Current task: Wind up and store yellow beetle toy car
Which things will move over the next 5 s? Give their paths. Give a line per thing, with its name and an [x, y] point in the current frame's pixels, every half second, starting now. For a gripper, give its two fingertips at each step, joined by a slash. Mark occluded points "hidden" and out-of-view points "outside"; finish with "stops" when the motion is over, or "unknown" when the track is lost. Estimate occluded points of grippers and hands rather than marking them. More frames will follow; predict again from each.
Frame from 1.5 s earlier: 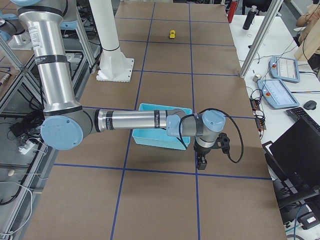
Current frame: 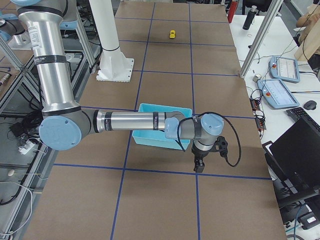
robot's left gripper: outside [177, 0]/[173, 4] [173, 12]/[166, 15] [174, 19]/[165, 21] [176, 25]/[166, 26] [177, 30]/[168, 30] [177, 32]/[168, 32] [178, 34]/[169, 33] [177, 35]/[169, 34] [174, 36]/[170, 35] [173, 36]/[169, 35]
robot's right gripper: [193, 153]/[195, 170] [193, 154]/[195, 171] [192, 154]/[194, 171] [192, 155]/[193, 172] [191, 156]/[192, 173] [190, 157]/[191, 174] [189, 158]/[190, 175] [188, 159]/[189, 176] [188, 159]/[189, 176] [185, 161]/[186, 178] [185, 161]/[186, 178]

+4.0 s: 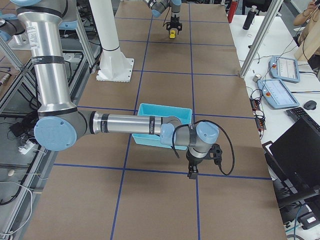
yellow beetle toy car: [173, 34] [172, 34] [172, 34] [171, 34] [171, 34] [171, 35] [171, 35] [171, 34] [172, 33] [172, 29] [172, 26]
robot's left gripper: [177, 35]/[169, 34] [174, 36]/[170, 35] [173, 36]/[169, 35] [174, 35]/[169, 35] [173, 36]/[169, 36] [173, 36]/[169, 36] [173, 37]/[168, 36] [173, 36]/[168, 36] [174, 34]/[170, 34] [174, 29]/[170, 29] [172, 26]/[168, 26]

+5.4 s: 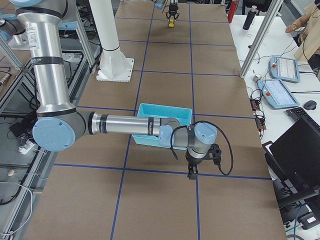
yellow beetle toy car: [171, 23] [171, 27] [171, 34] [171, 54] [170, 70] [170, 80] [170, 81] hidden hidden [170, 81] [170, 81]
robot's left gripper: [172, 24]/[169, 24] [173, 21]/[167, 20] [174, 19]/[165, 18] [176, 18]/[167, 18] [179, 17]/[172, 18] [180, 17]/[176, 18] [181, 16]/[180, 18] [182, 12]/[182, 16] [183, 4]/[183, 8] outside/[181, 0] outside
robot's right gripper: [188, 159]/[189, 176] [188, 159]/[189, 176] [188, 159]/[189, 176] [188, 159]/[189, 176] [191, 157]/[194, 174] [194, 154]/[197, 171] [206, 131]/[213, 146] [202, 103]/[212, 113] [188, 86]/[199, 93] [178, 76]/[190, 81] [171, 74]/[182, 76]

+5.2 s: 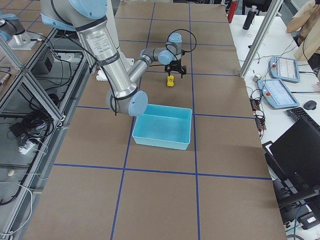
yellow beetle toy car: [170, 81] [170, 81] [170, 81] [170, 81] [170, 81] [170, 81] [169, 84] [163, 104] [163, 116] [165, 125] [166, 129]
robot's right gripper: [170, 76]/[181, 78] [169, 78]/[181, 80] [166, 78]/[177, 80] [165, 79]/[175, 80] [167, 79]/[172, 80] [168, 73]/[174, 74] [167, 81]/[173, 83] [159, 102]/[165, 104] [162, 119]/[169, 121] [164, 126]/[171, 128] [163, 125]/[169, 127]

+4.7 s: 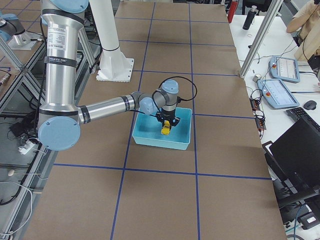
robot's right gripper: [164, 126]/[170, 128] [162, 125]/[169, 127] [161, 125]/[170, 127] [161, 120]/[174, 125] [168, 131]/[181, 142] [165, 154]/[167, 173] [173, 171]/[166, 190] [174, 178]/[166, 197] [173, 179]/[166, 197] [176, 175]/[168, 193] [178, 171]/[171, 189]

